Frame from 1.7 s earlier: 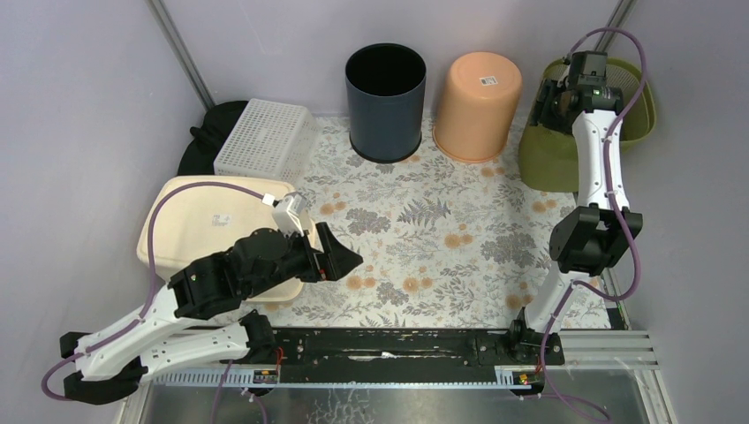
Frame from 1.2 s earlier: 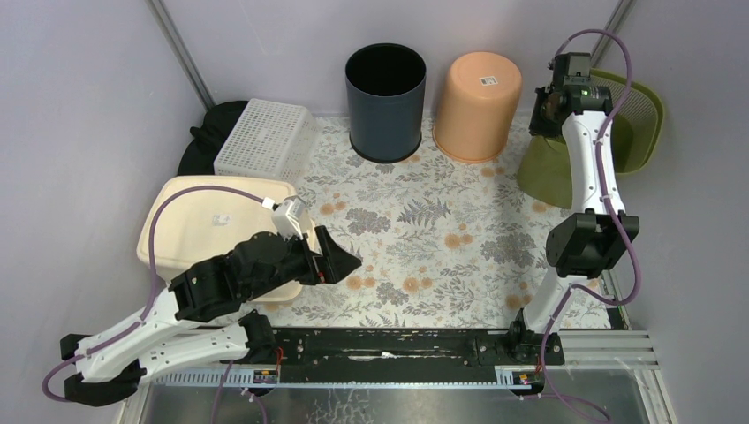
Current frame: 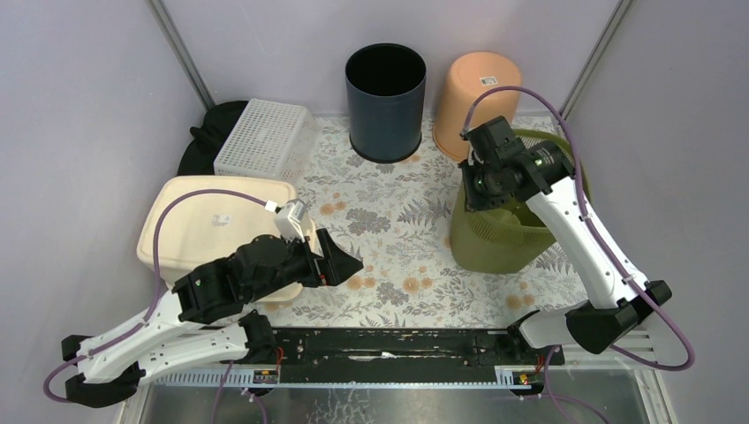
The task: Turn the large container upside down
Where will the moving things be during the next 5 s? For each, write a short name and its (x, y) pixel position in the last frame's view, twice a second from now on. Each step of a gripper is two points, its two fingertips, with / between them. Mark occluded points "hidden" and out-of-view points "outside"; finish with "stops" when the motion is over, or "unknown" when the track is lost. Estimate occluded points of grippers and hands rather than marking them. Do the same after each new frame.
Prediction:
olive green slotted bin: (518, 201) (509, 206) (499, 211) (497, 212) (497, 212) (497, 212) (497, 212) (497, 212) (497, 212) (487, 210) (464, 204)
robot's left gripper: (336, 264)/(362, 264) (338, 263)/(365, 263) (340, 263)/(367, 263) (341, 264)/(367, 264) (343, 270)/(370, 271) (343, 272)/(370, 273) (343, 273)/(371, 274) stops
robot's right gripper: (466, 208)/(470, 208) (449, 222)/(453, 221) (443, 221)/(453, 218) (422, 200)/(461, 193) (421, 200)/(461, 193) (421, 205)/(460, 198) (423, 207)/(459, 200) (425, 212)/(457, 206) (442, 215)/(443, 214) (445, 213)/(446, 213) (436, 192)/(437, 192)

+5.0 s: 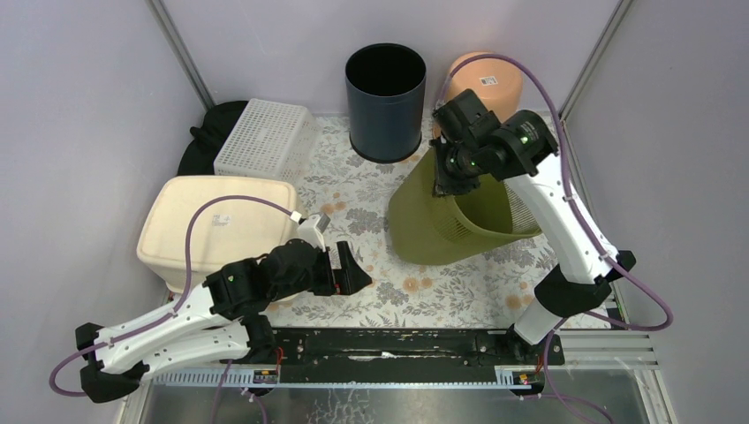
olive green slotted bin: (463, 204) (440, 199) (416, 193) (399, 190) (396, 190) (396, 188) (388, 183) (376, 175) (363, 167) (345, 154) (321, 147)
robot's left gripper: (342, 279)/(370, 279) (342, 279)/(371, 279) (342, 277)/(371, 277) (341, 274)/(369, 274) (341, 275)/(369, 273) (340, 273)/(367, 272) (335, 269)/(360, 267) (329, 262)/(350, 261) (326, 259)/(346, 258) stops
robot's right gripper: (436, 193)/(437, 193) (412, 175)/(413, 175) (435, 150)/(436, 151) (435, 167)/(435, 167) (437, 175)/(437, 176) (437, 175)/(437, 176) (437, 167)/(437, 167) (434, 154)/(434, 155) (407, 157)/(407, 157) (386, 145)/(386, 145) (369, 131)/(368, 132)

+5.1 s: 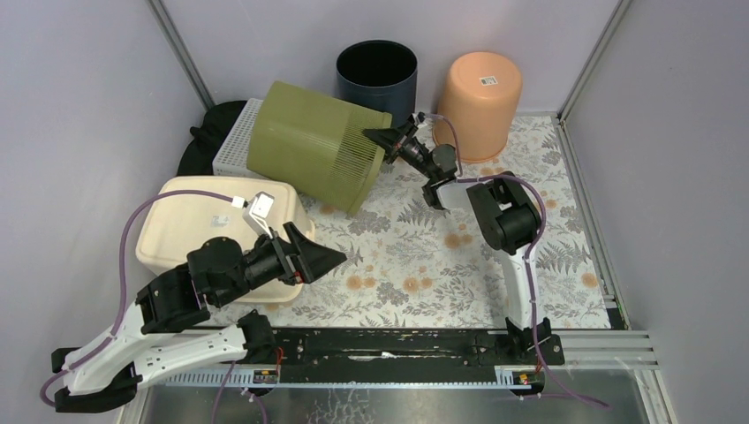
olive green slotted bin: (317, 146) (318, 151) (323, 153) (334, 153) (348, 155) (367, 162) (379, 171) (384, 174) stops
robot's right gripper: (364, 130)/(364, 131) (366, 148)/(365, 149) (377, 157)/(374, 162) (394, 165)/(391, 172) (406, 177)/(402, 191) (418, 189)/(415, 207) (426, 205)/(424, 225) (430, 212)/(429, 231) (429, 215)/(430, 233) (429, 217)/(434, 237) (428, 220)/(440, 239)

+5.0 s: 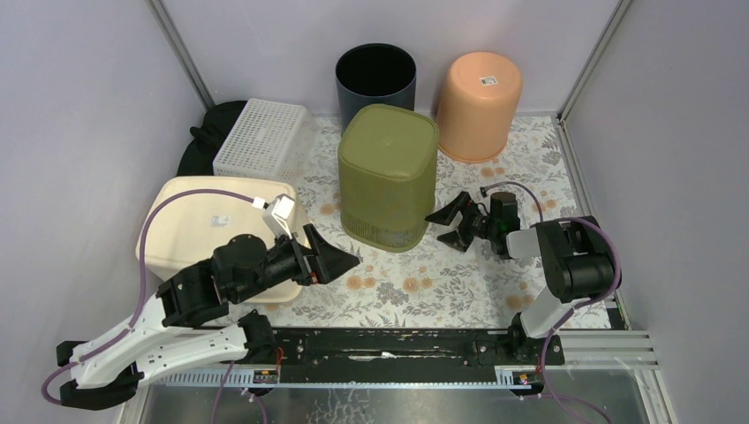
robot's left gripper: (336, 259)/(359, 259) (337, 260)/(360, 259) (339, 260)/(362, 260) (343, 261)/(367, 260) (344, 261)/(368, 261) (345, 261)/(370, 261) (359, 258)/(388, 257) (374, 206)/(409, 203) (327, 164)/(361, 152) (312, 170)/(341, 154) (320, 160)/(347, 145)
robot's right gripper: (428, 220)/(440, 239) (434, 221)/(447, 239) (443, 227)/(462, 245) (447, 214)/(467, 229) (446, 216)/(466, 231) (445, 216)/(465, 232) (446, 218)/(464, 233) (445, 223)/(463, 237) (448, 220)/(465, 232) (451, 224)/(468, 237) (453, 217)/(471, 231)

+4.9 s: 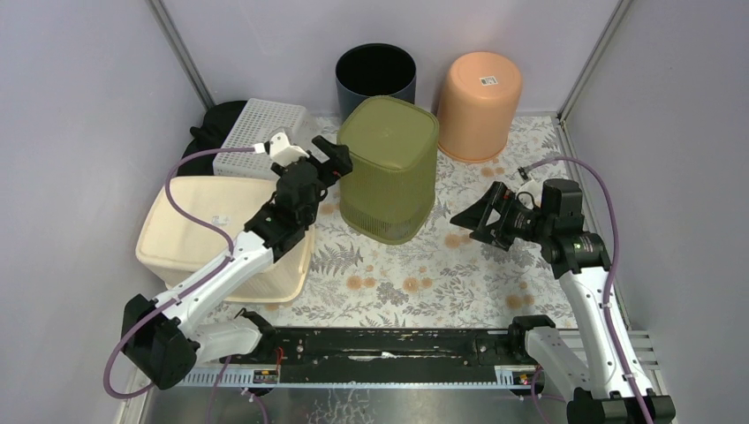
olive green slotted bin: (387, 170) (394, 169) (395, 169) (401, 169) (405, 170) (409, 170) (417, 169) (435, 170) (469, 177) (500, 178) (510, 178)
robot's left gripper: (316, 161)/(343, 145) (338, 162)/(364, 151) (348, 163)/(373, 154) (355, 163)/(381, 154) (360, 163)/(385, 155) (364, 161)/(390, 154) (371, 158)/(397, 152) (385, 157)/(411, 152) (418, 159)/(445, 157) (452, 151)/(478, 152) (451, 159)/(477, 163)
robot's right gripper: (453, 219)/(470, 233) (454, 214)/(471, 229) (457, 211)/(475, 224) (467, 210)/(490, 223) (467, 212)/(489, 224) (466, 212)/(489, 225) (466, 212)/(489, 225) (468, 214)/(490, 226) (471, 213)/(495, 225) stops

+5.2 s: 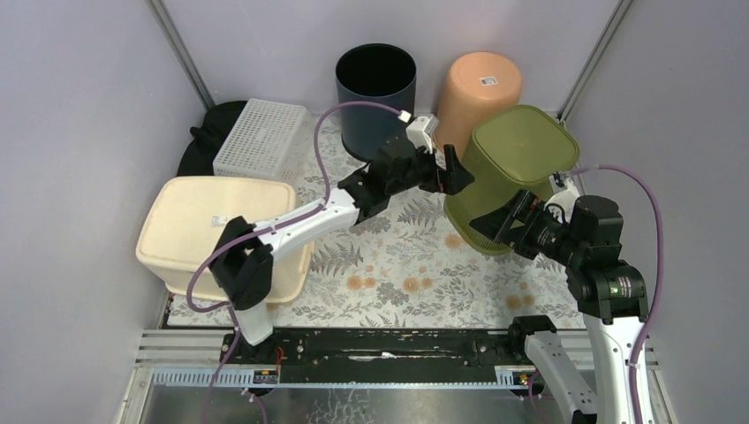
olive green slotted bin: (510, 178) (510, 178) (510, 178) (514, 172) (527, 160) (548, 152) (558, 152) (561, 136) (565, 110) stops
robot's left gripper: (440, 166)/(467, 170) (410, 183)/(437, 186) (381, 193)/(409, 196) (368, 212)/(395, 215) (362, 223)/(389, 225) (361, 224)/(388, 227) (360, 228)/(386, 230) (356, 231)/(382, 234) (356, 220)/(385, 222) (355, 138)/(386, 127) (339, 113)/(364, 94)
robot's right gripper: (472, 220)/(495, 232) (465, 235)/(488, 251) (466, 242)/(488, 264) (474, 226)/(495, 250) (507, 206)/(523, 235) (522, 187)/(534, 216) (518, 191)/(532, 220) (520, 180)/(530, 210) (525, 147)/(534, 174) (513, 168)/(527, 195) (474, 183)/(492, 203)

